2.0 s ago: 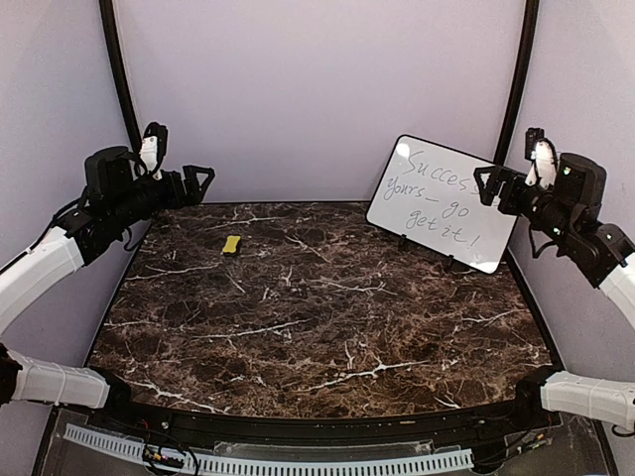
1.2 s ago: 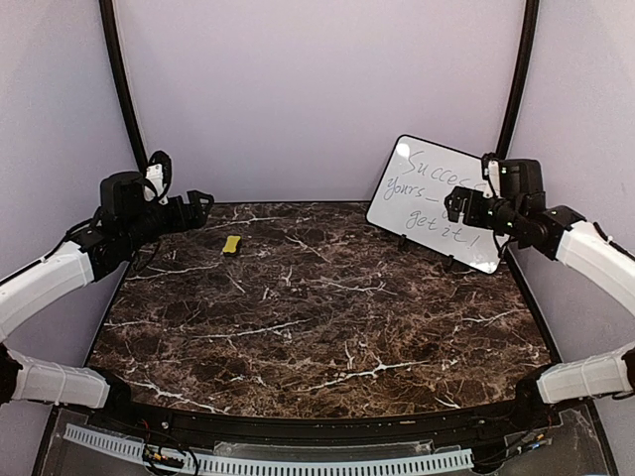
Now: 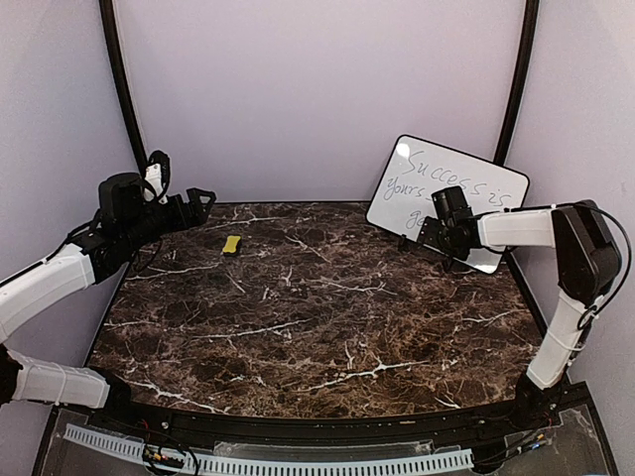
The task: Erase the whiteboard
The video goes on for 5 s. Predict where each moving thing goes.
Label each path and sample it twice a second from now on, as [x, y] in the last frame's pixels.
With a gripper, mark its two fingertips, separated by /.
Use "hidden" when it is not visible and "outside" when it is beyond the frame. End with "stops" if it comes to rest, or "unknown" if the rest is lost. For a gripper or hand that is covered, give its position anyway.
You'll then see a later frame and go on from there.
whiteboard with stand: [447, 202] [447, 202] [447, 202] [447, 202] [447, 202] [447, 202] [447, 202] [438, 204] [415, 205] [391, 209] [367, 214]
robot's right gripper: [426, 234]/[454, 246] [428, 240]/[456, 253] [432, 250]/[456, 260] [437, 256]/[457, 265] [440, 259]/[455, 265] [443, 260]/[451, 264] [446, 263]/[450, 264] [439, 264]/[443, 266] [423, 268]/[427, 269] [398, 269]/[402, 270] [372, 276]/[376, 276]

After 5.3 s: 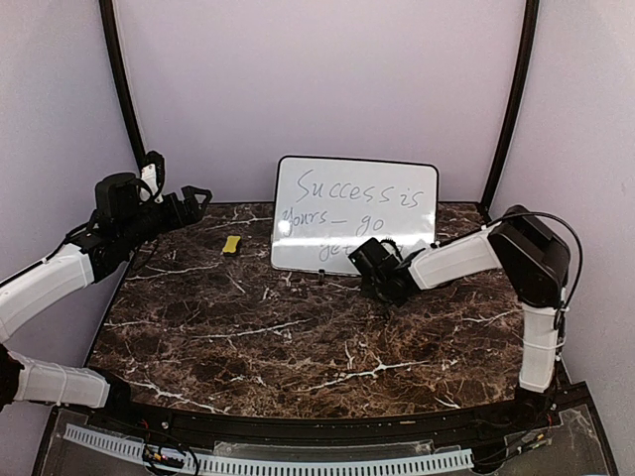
robot's left gripper: [181, 203]/[210, 194] [173, 214]/[205, 203] [172, 215]/[204, 204] [176, 221]/[207, 210] [189, 228]/[220, 220] [205, 221]/[235, 218] [218, 216]/[248, 218] [217, 239]/[246, 240] [218, 237]/[242, 237] [221, 240]/[241, 240] [222, 245]/[240, 245]
robot's right gripper: [377, 283]/[381, 284] [380, 294]/[385, 295] [366, 297]/[388, 298] [333, 297]/[368, 286] [359, 244]/[389, 234] [387, 210]/[417, 203] [400, 193]/[431, 186] [398, 199]/[429, 191] [396, 203]/[428, 194] stops

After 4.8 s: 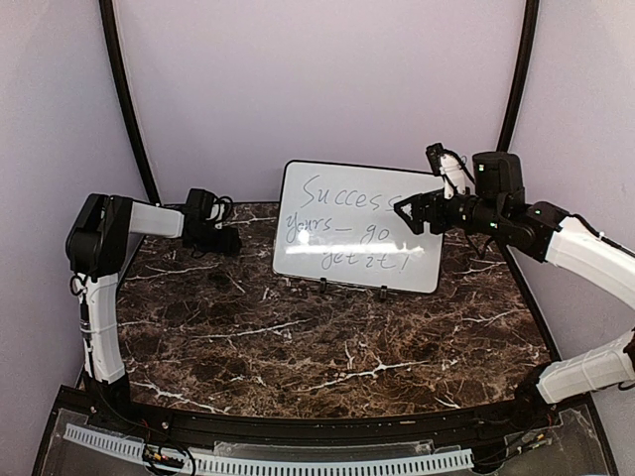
yellow and black eraser: [232, 245] [232, 245] [232, 245] [232, 244] [232, 233] [233, 219] [238, 211] [241, 211] stops
robot's left gripper: [222, 245]/[241, 245] [223, 245]/[240, 245] [224, 245]/[238, 245] [227, 244]/[236, 244] [227, 243]/[236, 242] [229, 217]/[238, 216] [233, 213]/[242, 211] [239, 218]/[247, 216] stops
robot's right gripper: [396, 207]/[427, 198] [395, 209]/[426, 200] [394, 210]/[425, 201] [394, 210]/[425, 201] [398, 208]/[431, 201] [422, 208]/[455, 209] [433, 219]/[460, 226] [430, 220]/[450, 226] [425, 226]/[440, 231] [413, 237]/[431, 239] [406, 247]/[430, 249]

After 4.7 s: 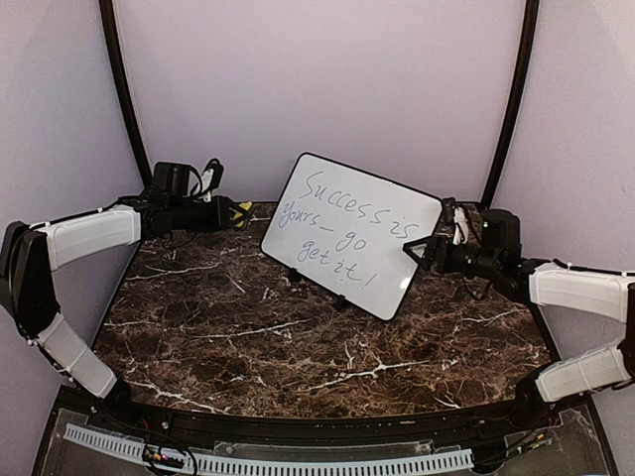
whiteboard with stand: [351, 233] [351, 233] [350, 233] [350, 233] [350, 233] [350, 233] [350, 233] [345, 233] [342, 237] [340, 238] [337, 239]
yellow and black eraser: [242, 214] [243, 213] [244, 211] [249, 182] [255, 183] [260, 184] [264, 184] [268, 188] [282, 182] [294, 180] [295, 185]
robot's left gripper: [240, 217]/[247, 215] [240, 217]/[247, 215] [241, 213]/[249, 211] [244, 184]/[251, 183] [255, 176]/[263, 175] [257, 185]/[264, 184] [259, 185]/[266, 184] [264, 190]/[271, 189] [280, 175]/[287, 177] [288, 179]/[295, 182] [291, 185]/[299, 189]
robot's right gripper: [405, 247]/[423, 247] [406, 230]/[431, 232] [407, 201]/[427, 203] [405, 203]/[416, 207] [407, 199]/[416, 202] [410, 200]/[414, 202] [412, 204]/[412, 205] [404, 204]/[404, 204] [403, 207]/[403, 208] [401, 207]/[402, 208] [398, 213]/[398, 213]

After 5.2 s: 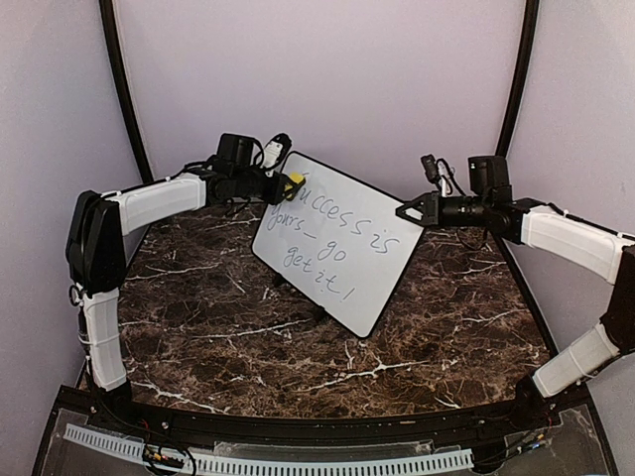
whiteboard with stand: [336, 239] [331, 238] [329, 238] [328, 238] [325, 242] [322, 246] [321, 247] [323, 247] [327, 249] [329, 252] [332, 260]
yellow and black eraser: [294, 185] [286, 181] [279, 183] [274, 204] [271, 198] [267, 192] [258, 199] [276, 257] [287, 306] [289, 320] [294, 332]
robot's left gripper: [289, 184]/[296, 188] [281, 180]/[289, 184] [273, 184]/[281, 187] [269, 203]/[277, 206] [271, 166]/[280, 169] [263, 189]/[272, 192] [251, 197]/[259, 199] [271, 259]/[279, 263] [279, 310]/[287, 314] [281, 326]/[290, 331] [290, 328]/[297, 333]
robot's right gripper: [397, 213]/[397, 213] [390, 212]/[391, 212] [388, 211]/[388, 211] [385, 209]/[386, 209] [379, 211]/[380, 211] [379, 211]/[380, 211] [381, 211]/[381, 211] [382, 210]/[382, 211] [387, 208]/[387, 209] [389, 215]/[390, 215] [389, 212]/[394, 213]

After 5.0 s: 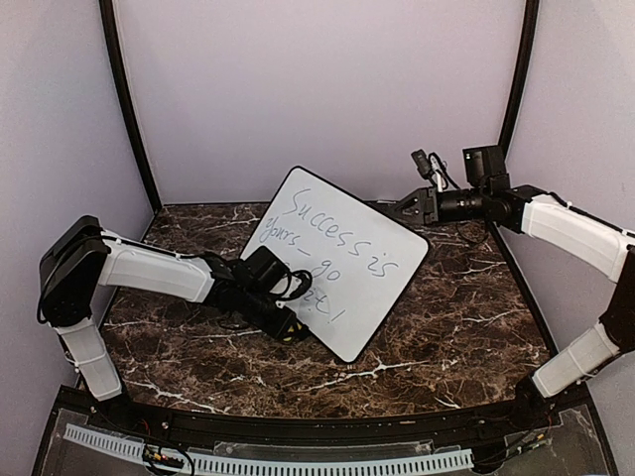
yellow and black eraser: [294, 332] [301, 336] [304, 342] [285, 330] [255, 233] [263, 172] [272, 170] [274, 196] [286, 193] [282, 197] [280, 208]
robot's left gripper: [289, 328]/[297, 333] [298, 333]/[305, 338] [303, 338]/[310, 343] [281, 331]/[288, 336] [251, 242]/[260, 246] [256, 170]/[265, 173] [268, 165]/[275, 169] [268, 193]/[275, 197] [281, 187]/[288, 192] [278, 194]/[285, 198] [272, 208]/[279, 213]
robot's right gripper: [389, 212]/[394, 213] [389, 211]/[396, 212] [394, 206]/[405, 208] [397, 202]/[411, 203] [404, 201]/[417, 202] [406, 218]/[419, 219] [405, 227]/[411, 226] [406, 226]/[407, 226] stops

